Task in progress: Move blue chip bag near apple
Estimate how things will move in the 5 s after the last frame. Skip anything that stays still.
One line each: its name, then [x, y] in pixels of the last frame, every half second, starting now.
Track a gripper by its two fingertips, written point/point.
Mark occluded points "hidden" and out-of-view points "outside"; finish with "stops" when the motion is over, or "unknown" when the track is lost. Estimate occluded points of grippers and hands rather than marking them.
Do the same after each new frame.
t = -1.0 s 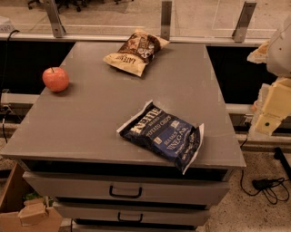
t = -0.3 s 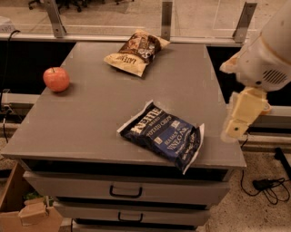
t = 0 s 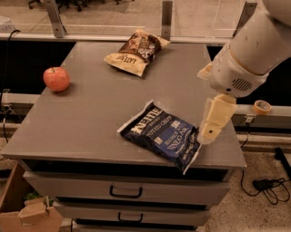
blue chip bag: [163, 136] [163, 136] [164, 136] [161, 136] [165, 132] [172, 112] [167, 113] [138, 103] [108, 93] [89, 85] [87, 80]
robot gripper: [204, 142]/[198, 75] [171, 150]/[171, 92] [151, 155]/[153, 110] [145, 146]/[148, 123] [151, 134]/[152, 124] [156, 110]/[157, 100] [151, 111]/[152, 101] [123, 101]/[125, 92] [95, 92]/[97, 83] [77, 85]/[78, 76] [75, 80]/[76, 72]

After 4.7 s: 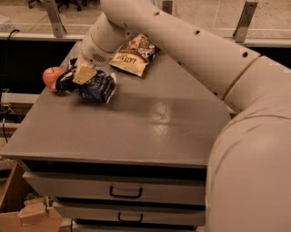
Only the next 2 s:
red apple: [56, 79] [56, 79] [54, 79] [51, 79] [49, 79]
robot gripper: [74, 82]/[76, 74] [75, 78]/[77, 71] [86, 79]/[89, 59] [103, 83]/[108, 45] [121, 87]/[126, 30]

